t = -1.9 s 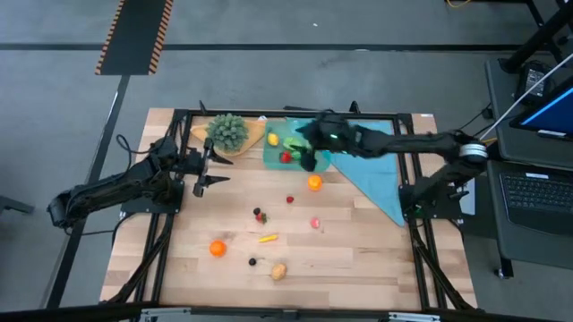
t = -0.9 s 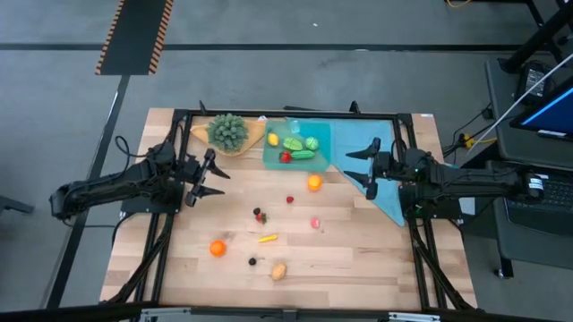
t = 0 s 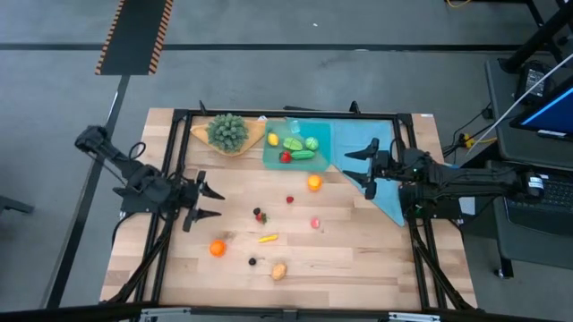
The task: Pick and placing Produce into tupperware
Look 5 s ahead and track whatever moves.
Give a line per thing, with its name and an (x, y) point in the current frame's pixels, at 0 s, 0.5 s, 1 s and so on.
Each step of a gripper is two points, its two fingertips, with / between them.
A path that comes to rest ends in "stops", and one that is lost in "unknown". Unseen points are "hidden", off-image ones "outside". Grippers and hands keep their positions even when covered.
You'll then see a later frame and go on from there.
robot's left gripper: (225, 200)/(222, 214) (225, 223)/(220, 238) (220, 240)/(218, 255) (216, 243)/(217, 258) (222, 242)/(222, 256) (223, 239)/(225, 254) (218, 241)/(219, 260) (214, 245)/(216, 265) (212, 240)/(217, 258) (215, 239)/(220, 256) (216, 238)/(221, 255)
robot's right gripper: (343, 171)/(345, 155) (338, 174)/(339, 158) (333, 187)/(333, 172) (331, 192)/(330, 176) stops

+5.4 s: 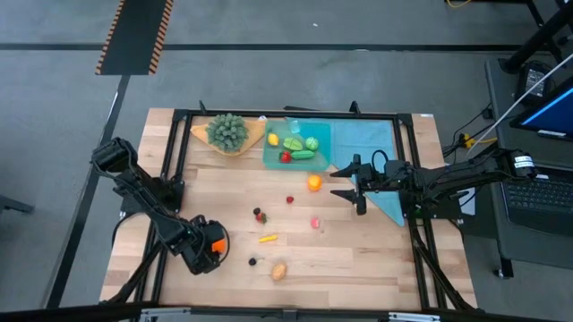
orange tangerine: (218, 246) (218, 244) (218, 243) (218, 242) (217, 237) (216, 220) (216, 211) (217, 214) (220, 215) (229, 203) (235, 190)
robot's left gripper: (215, 237)/(221, 254) (216, 236)/(222, 251) (217, 236)/(222, 250) (218, 237)/(222, 249) (216, 235)/(220, 247) (220, 216)/(222, 230) (219, 197)/(219, 213) (224, 211)/(219, 228) (228, 209)/(224, 225) (237, 196)/(234, 211) (242, 185)/(240, 199)

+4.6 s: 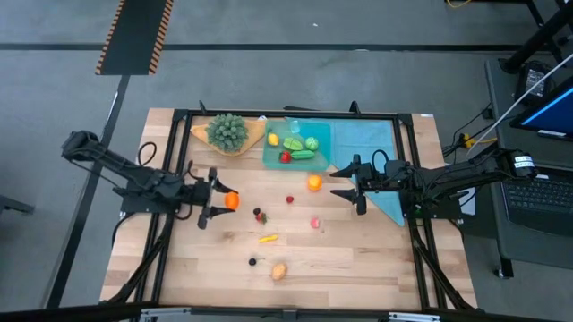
orange tangerine: (231, 200) (235, 188) (237, 175) (245, 165) (253, 155) (267, 141) (274, 128) (275, 130) (275, 141) (275, 151) (276, 155)
robot's left gripper: (238, 195)/(236, 209) (242, 182)/(241, 197) (243, 170)/(242, 184) (242, 164)/(242, 178) (250, 151)/(252, 164) (272, 135)/(274, 148) (276, 124)/(279, 135) (274, 127)/(277, 138) (277, 140)/(280, 151) (277, 150)/(279, 160) (276, 149)/(279, 162)

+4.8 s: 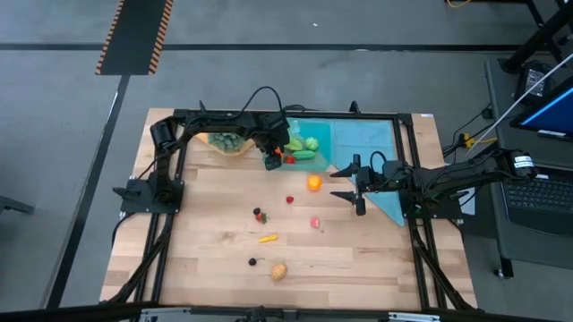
robot's left gripper: (276, 150)/(279, 161) (276, 149)/(278, 161) (277, 135)/(279, 149) (268, 142)/(269, 158) (253, 154)/(251, 171) (237, 157)/(235, 176) (231, 169)/(227, 187) (233, 183)/(229, 200) stops
robot's right gripper: (330, 193)/(330, 176) (331, 193)/(330, 177) (331, 193)/(330, 177) (331, 193)/(330, 178) (331, 193)/(330, 177) (331, 193)/(330, 177) (330, 198)/(329, 182) (332, 210)/(333, 194) (323, 226)/(325, 210) (320, 230)/(322, 213) (316, 232)/(318, 216)

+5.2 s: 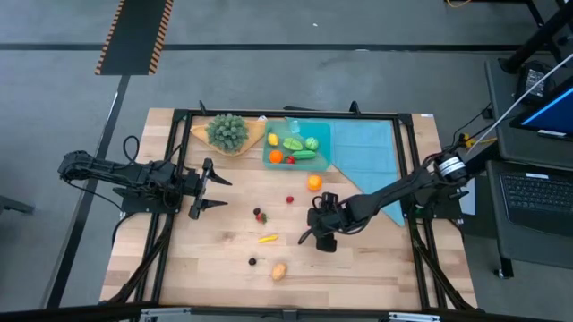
pink radish: hidden hidden hidden hidden hidden hidden (333, 183) (337, 181) (339, 181) (342, 169) (343, 153)
robot's right gripper: (315, 231)/(317, 215) (315, 231)/(317, 216) (314, 230)/(316, 217) (313, 226)/(314, 218) (312, 224)/(313, 217) (312, 208)/(313, 200) (329, 188)/(331, 180) (333, 185)/(335, 177) (335, 186)/(337, 178) (337, 170)/(340, 163) (340, 155)/(345, 150)

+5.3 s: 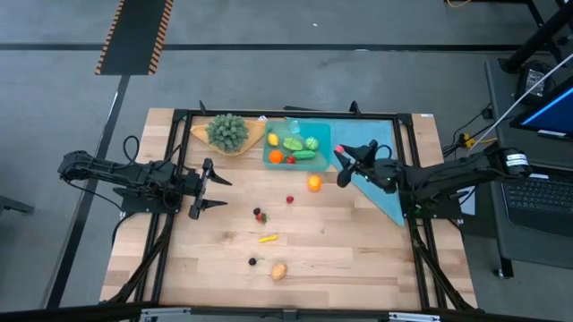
pink radish: (338, 149) (327, 145) (316, 141) hidden hidden hidden hidden hidden hidden hidden hidden
robot's right gripper: (334, 151)/(340, 146) (320, 138)/(326, 133) (309, 141)/(314, 136) (316, 145)/(320, 140) (316, 150)/(320, 145) (314, 150)/(318, 145) (311, 158)/(315, 153) (312, 164)/(315, 158) (311, 165)/(315, 157) (311, 165)/(316, 157) (302, 152)/(307, 143)

